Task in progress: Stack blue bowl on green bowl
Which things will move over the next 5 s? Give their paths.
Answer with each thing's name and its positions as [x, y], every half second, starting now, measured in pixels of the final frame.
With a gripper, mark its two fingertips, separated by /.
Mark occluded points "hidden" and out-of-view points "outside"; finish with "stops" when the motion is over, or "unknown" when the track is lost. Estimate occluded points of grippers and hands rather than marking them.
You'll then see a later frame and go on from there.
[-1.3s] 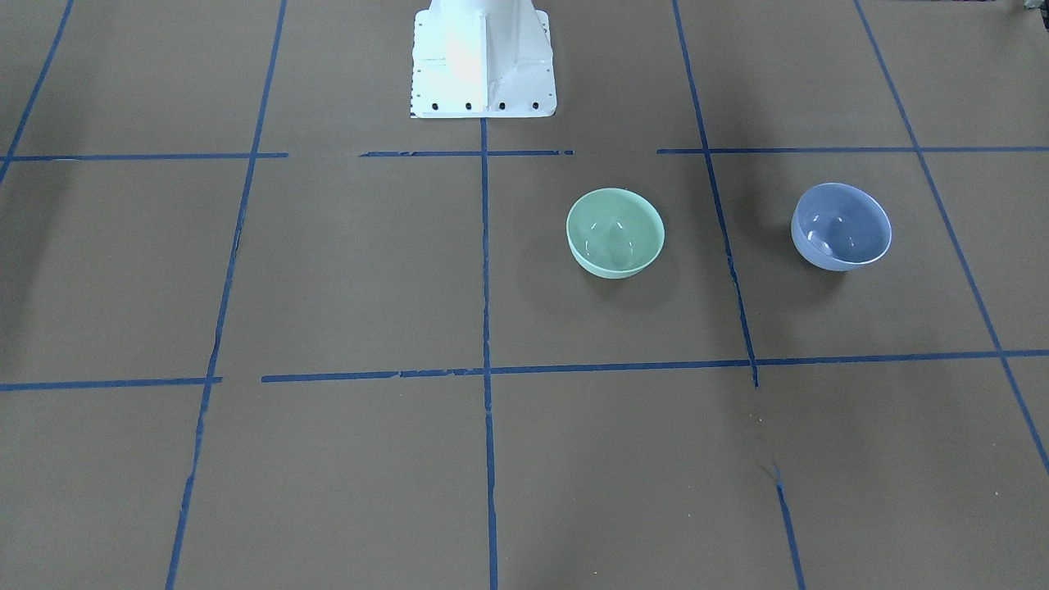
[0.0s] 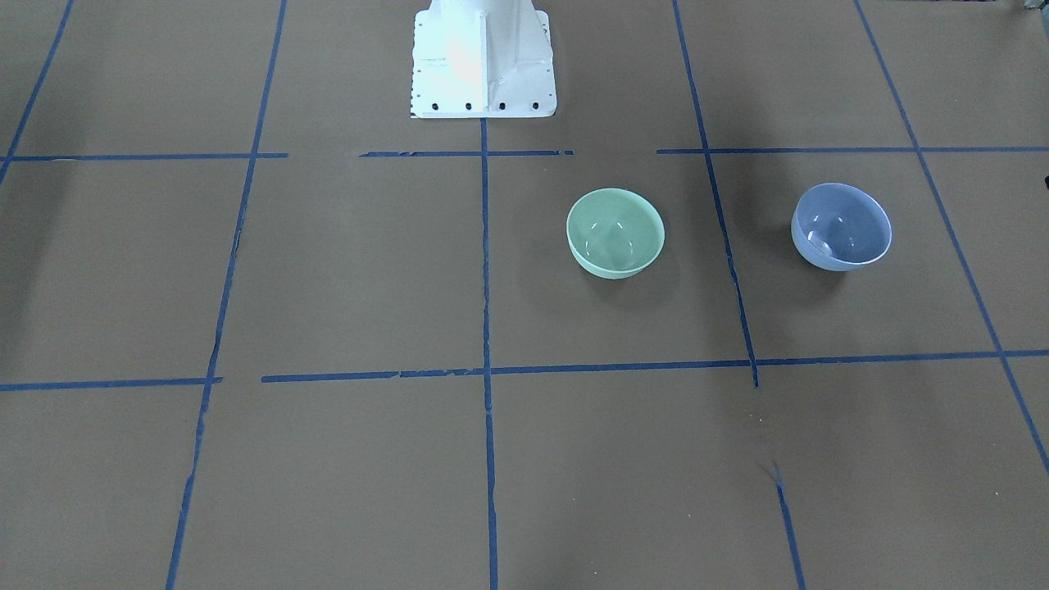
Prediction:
blue bowl: [841, 228] [841, 228] [841, 228] [832, 221] [820, 212] [809, 204] [690, 206] [641, 217] [619, 226] stops
robot's left gripper: outside/[1047, 187] [993, 213]/[937, 205] [920, 216]/[869, 213] [899, 222]/[874, 221] [886, 218]/[884, 218] [861, 194]/[859, 194] [736, 193]/[734, 194] [666, 196]/[664, 197] [662, 207]/[660, 208] [658, 213]/[656, 214] [682, 200]/[647, 209]

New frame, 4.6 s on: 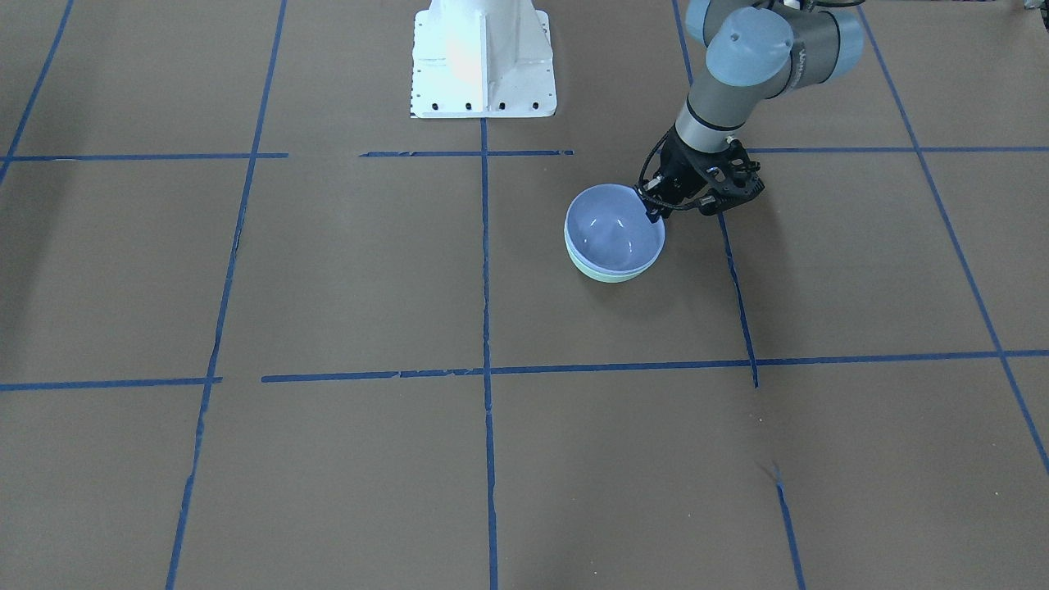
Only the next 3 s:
robot's left gripper: [660, 213]/[654, 215] [711, 198]/[663, 207] [918, 214]/[856, 209] outside outside stops

